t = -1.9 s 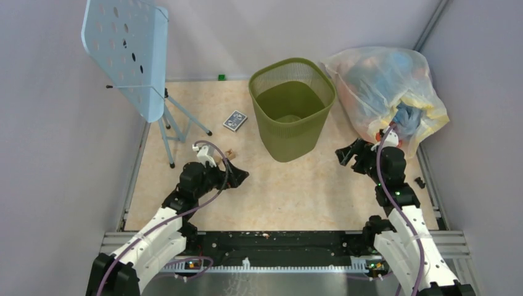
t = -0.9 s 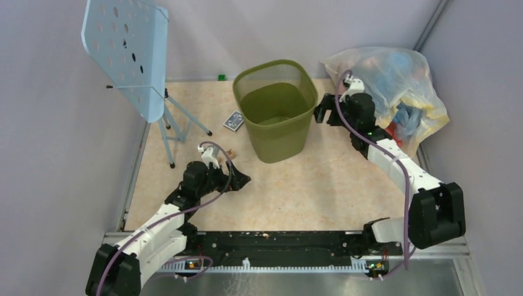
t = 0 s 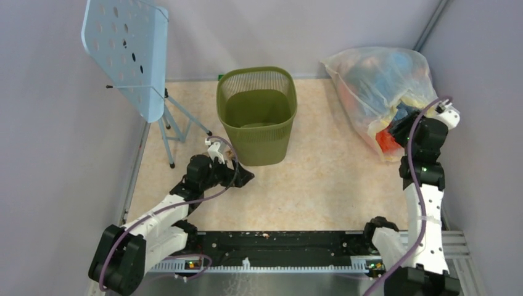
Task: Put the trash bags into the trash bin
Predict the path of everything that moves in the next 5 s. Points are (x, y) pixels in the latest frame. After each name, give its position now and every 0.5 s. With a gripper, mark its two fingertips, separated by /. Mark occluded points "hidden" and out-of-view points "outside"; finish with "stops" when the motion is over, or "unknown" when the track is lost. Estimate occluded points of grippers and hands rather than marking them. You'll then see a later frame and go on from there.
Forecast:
green mesh trash bin: (257, 114) (257, 114) (257, 114) (257, 114) (257, 114) (257, 114) (257, 114) (279, 93) (284, 88) stops
light blue plastic bag: (405, 116) (405, 116) (405, 116) (415, 113) (418, 105) (319, 136) (313, 157) (310, 171) (293, 173) (286, 177) (284, 178)
robot's left gripper: (238, 173)/(253, 175) (243, 175)/(257, 179) (242, 177)/(256, 181) (242, 178)/(255, 180) (241, 180)/(255, 183) (240, 180)/(254, 182) (241, 171)/(256, 167) (265, 139)/(278, 134) (260, 147)/(274, 147) (250, 167)/(264, 170) (251, 175)/(265, 179)
robot's right gripper: (396, 121)/(407, 130) (400, 117)/(408, 131) (412, 116)/(416, 123) (426, 116)/(426, 116) (433, 88)/(433, 89) (326, 131)/(327, 131) (317, 151)/(317, 151) (317, 165)/(317, 165) (296, 161)/(303, 160) (304, 178)/(318, 177) (302, 181)/(315, 181)

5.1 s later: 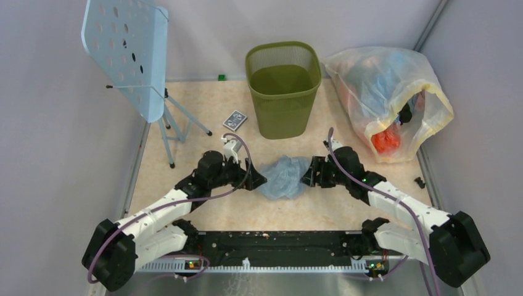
light blue plastic bag: (284, 177) (286, 174) (288, 169) (285, 168) (285, 167) (286, 163) (286, 159) (279, 159) (270, 158) stops
robot's left gripper: (252, 175)/(266, 179) (260, 171)/(275, 177) (264, 174)/(264, 174) (257, 176)/(257, 176) (261, 173)/(261, 173) (266, 166)/(266, 166) (264, 164)/(264, 164) (257, 160)/(258, 160) stops
robot's right gripper: (301, 180)/(312, 179) (302, 177)/(302, 177) (316, 162)/(316, 162) (327, 155)/(329, 155) (303, 168)/(321, 166) (297, 175)/(313, 172) (278, 183)/(292, 162) (287, 173)/(302, 152) (285, 177)/(299, 156) (262, 178)/(271, 156) (261, 178)/(265, 168)

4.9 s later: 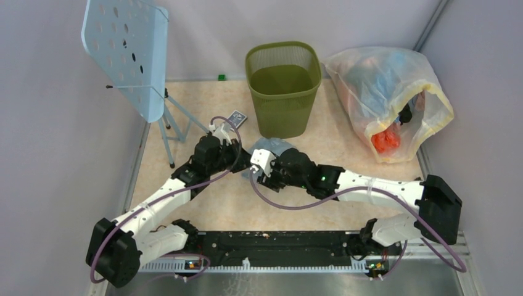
light blue plastic bag: (269, 159) (266, 164) (274, 162) (277, 160) (276, 165) (275, 167) (274, 167) (278, 163) (285, 158) stops
robot's left gripper: (258, 160)/(258, 160) (248, 158)/(260, 156) (227, 159)/(245, 156) (231, 171)/(248, 169) (242, 171)/(257, 175) (244, 162)/(259, 166) (246, 152)/(251, 152) (223, 155)/(223, 155) (223, 161)/(223, 161) (224, 166)/(224, 166) (222, 168)/(222, 168)
robot's right gripper: (261, 179)/(265, 167) (262, 166)/(262, 166) (275, 154)/(275, 154) (280, 151)/(280, 151) (281, 153)/(281, 153) (279, 155)/(279, 155) (279, 156)/(280, 155) (323, 141)/(323, 141) (321, 129)/(332, 129) (314, 143)/(333, 140) (316, 158)/(333, 155)

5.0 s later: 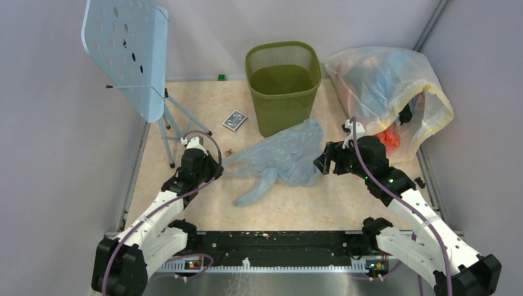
light blue plastic bag: (282, 159) (282, 159) (281, 159) (282, 159) (281, 159) (281, 159) (285, 161) (292, 166) (297, 169) stops
robot's left gripper: (222, 168)/(222, 168) (215, 157)/(234, 154) (241, 166)/(258, 176) (244, 167)/(259, 179) (245, 175)/(245, 175) (250, 178)/(250, 178) (246, 180)/(246, 180) (252, 191)/(252, 191) (266, 201)/(274, 208) (253, 174)/(270, 181) (265, 167)/(280, 174)
robot's right gripper: (315, 160)/(332, 157) (310, 170)/(322, 168) (313, 168)/(313, 168) (315, 165)/(315, 165) (336, 153)/(337, 153) (310, 170)/(325, 169) (327, 169)/(327, 169) (346, 157)/(351, 159) (328, 158)/(345, 162) (332, 154)/(347, 159) (333, 164)/(344, 169)

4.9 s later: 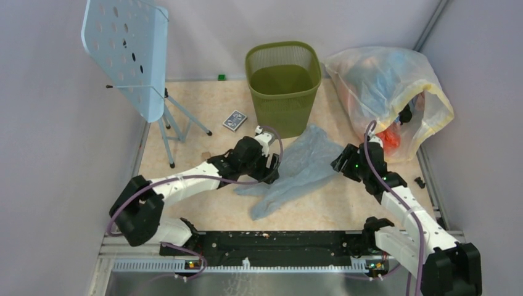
light blue plastic bag: (297, 170) (298, 169) (298, 173) (296, 174) (297, 172) (303, 152) (306, 115) (297, 82) (289, 83) (288, 86) (288, 91)
robot's left gripper: (262, 169)/(278, 176) (270, 164)/(283, 169) (271, 166)/(271, 166) (257, 167)/(257, 167) (258, 169)/(258, 169) (261, 150)/(261, 150) (261, 124)/(261, 124) (263, 89)/(263, 89) (259, 77)/(259, 77) (264, 78)/(264, 78) (268, 77)/(269, 77)
robot's right gripper: (333, 163)/(344, 169) (332, 169)/(338, 173) (339, 173)/(339, 173) (346, 170)/(346, 170) (349, 166)/(349, 166) (358, 129)/(358, 129) (355, 85)/(355, 85) (329, 50)/(329, 50) (290, 45)/(290, 45) (289, 46)/(304, 45) (286, 58)/(289, 57)

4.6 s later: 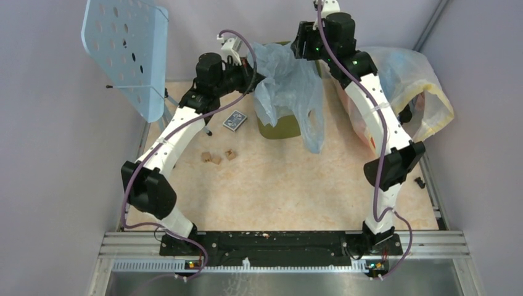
robot's left gripper: (266, 79)/(266, 79) (264, 75)/(270, 75) (251, 63)/(266, 67) (247, 69)/(266, 74) (273, 75)/(291, 90) (283, 78)/(300, 100) (287, 85)/(302, 102) (284, 90)/(284, 90) (252, 99)/(252, 99) stops
robot's right gripper: (291, 47)/(304, 45) (285, 70)/(287, 70) (285, 68)/(291, 66) (305, 42)/(325, 40) (302, 69)/(323, 66) (317, 78)/(339, 75) (330, 93)/(346, 93) (317, 114)/(327, 115) (324, 122)/(340, 123) (341, 109)/(360, 101) (318, 113)/(331, 102)

